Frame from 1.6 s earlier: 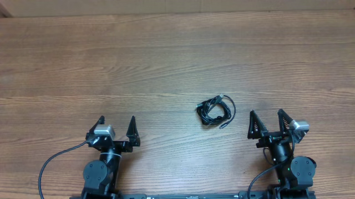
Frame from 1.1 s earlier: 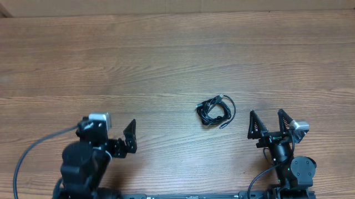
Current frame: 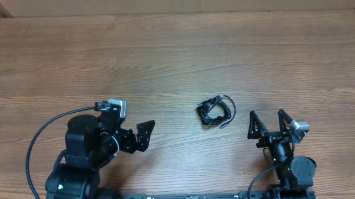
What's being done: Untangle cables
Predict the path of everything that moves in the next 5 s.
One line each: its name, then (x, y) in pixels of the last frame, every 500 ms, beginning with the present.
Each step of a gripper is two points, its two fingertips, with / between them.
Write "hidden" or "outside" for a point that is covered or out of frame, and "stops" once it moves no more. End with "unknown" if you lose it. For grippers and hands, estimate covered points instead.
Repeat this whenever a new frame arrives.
black cable bundle: (215, 111) (215, 111) (215, 111) (218, 109) (220, 108) (215, 109) (200, 114) (191, 120) stops
robot's left gripper: (126, 116)/(153, 121) (120, 115)/(145, 115) (146, 106)/(165, 107) (176, 107)/(194, 104) (195, 106)/(210, 102) (205, 112)/(205, 112) (186, 112)/(186, 112) (179, 119)/(179, 119) stops
robot's right gripper: (254, 112)/(279, 110) (254, 112)/(279, 110) (254, 112)/(279, 110) (254, 112)/(279, 110) (254, 112)/(279, 110) (254, 112)/(279, 110) (254, 112)/(279, 110) (254, 112)/(279, 110) (251, 113)/(270, 111) (228, 136)/(233, 131) (228, 124)/(234, 137)

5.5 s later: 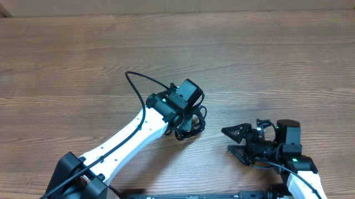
black cable bundle: (190, 122) (202, 121) (209, 119) (196, 114) (171, 108) (171, 113) (171, 118) (173, 121) (173, 122) (176, 123) (179, 124)
robot's left gripper: (178, 121)/(178, 121) (194, 119)/(194, 119) (195, 119)/(195, 119) (184, 105)/(184, 105) (159, 114)/(165, 106) (145, 109)/(163, 101) (152, 118)/(164, 116) (160, 123)/(161, 123) (158, 126)/(158, 126) (158, 128)/(158, 128) (170, 132)/(170, 132)
robot's right gripper: (222, 132)/(228, 147) (214, 130)/(218, 143) (212, 126)/(212, 127) (208, 130)/(210, 132) (205, 124)/(213, 134) (207, 127)/(217, 140) (209, 129)/(220, 143) (209, 132)/(220, 146) (201, 134)/(211, 145) (180, 142)/(191, 147) (182, 138)/(189, 142)

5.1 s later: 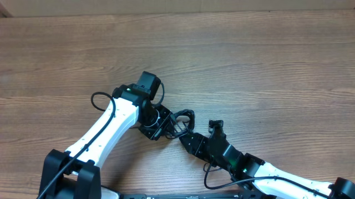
black cable bundle: (180, 124) (184, 124) (183, 125) (182, 126) (168, 139) (169, 139) (169, 139) (170, 138) (173, 135) (175, 131) (176, 120)
robot's left gripper: (171, 133)/(172, 133) (176, 134)/(177, 134) (161, 122)/(161, 122) (160, 124)/(160, 124) (158, 125)/(158, 125) (160, 125)/(160, 125) (160, 125)/(160, 125) (164, 125)/(164, 125) (165, 121)/(165, 121) (166, 118)/(166, 118) (167, 111)/(167, 111)
robot's right gripper: (183, 137)/(191, 141) (186, 138)/(186, 138) (180, 156)/(180, 156) (211, 123)/(211, 123) (224, 119)/(226, 121) (247, 115)/(252, 123) (243, 101)/(253, 116) (243, 108)/(254, 125) (237, 100)/(247, 113) (229, 107)/(237, 117) (228, 109)/(236, 121)

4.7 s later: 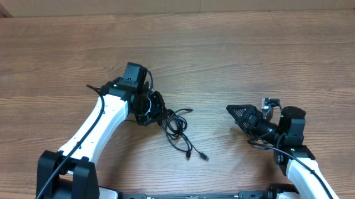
black cable bundle: (176, 127) (177, 115) (180, 115) (183, 116) (187, 118) (188, 118) (189, 113) (193, 111) (197, 107) (188, 98) (183, 99)
robot's left gripper: (167, 115)/(167, 115) (168, 104)/(168, 104) (171, 106)/(171, 106) (169, 111)/(169, 111) (174, 113)/(174, 113) (178, 114)/(178, 113) (177, 105)/(177, 105) (179, 105)/(179, 105) (190, 109)/(190, 109) (171, 73)/(171, 72) (181, 89)/(181, 89)
robot's right gripper: (228, 108)/(236, 119) (228, 110)/(236, 121) (211, 123)/(220, 133) (192, 133)/(203, 144) (198, 129)/(211, 143) (201, 125)/(216, 137) (195, 129)/(202, 151) (199, 123)/(202, 148) (201, 128)/(201, 130) (205, 138)/(206, 139) (198, 132)/(209, 145)

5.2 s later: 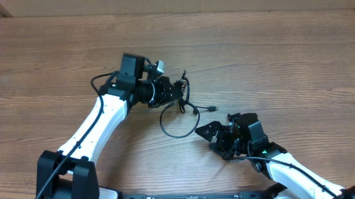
black cable bundle: (183, 102) (189, 107) (192, 108) (194, 108) (192, 109) (186, 109) (181, 110) (181, 110) (190, 102) (195, 99) (195, 103)
robot's left gripper: (182, 94)/(182, 94) (190, 103)/(190, 103) (197, 110)/(198, 110) (204, 105)/(204, 105) (186, 115)/(195, 117) (158, 95)/(182, 96) (164, 93)/(187, 101) (164, 92)/(183, 102) (173, 101)/(174, 102) (186, 92)/(186, 92) (188, 93)/(188, 93)
robot's right gripper: (197, 131)/(210, 145) (203, 120)/(213, 134) (206, 119)/(215, 134) (207, 120)/(216, 135) (208, 121)/(218, 136) (208, 121)/(218, 136) (214, 120)/(224, 134) (214, 123)/(224, 136) stops

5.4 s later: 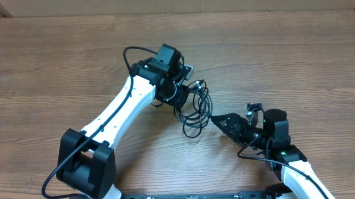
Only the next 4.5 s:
black cable bundle: (196, 106) (189, 106) (186, 106) (190, 106) (194, 109) (191, 106) (183, 97) (183, 95) (188, 99) (190, 108)
robot's left gripper: (184, 101)/(184, 101) (181, 100)/(182, 101) (173, 91)/(174, 92) (174, 93)/(175, 94) (191, 104)/(192, 105) (189, 94)/(190, 94) (171, 75)/(171, 76) (176, 73)/(177, 73) (187, 81)/(187, 81) (190, 90)/(190, 91)
robot's right gripper: (213, 119)/(224, 128) (211, 116)/(220, 117) (210, 113)/(218, 110) (191, 118)/(204, 113) (196, 114)/(210, 112) (193, 115)/(193, 115) (198, 132)/(198, 132) (206, 128)/(219, 125) (206, 111)/(223, 109) (197, 108)/(212, 109)

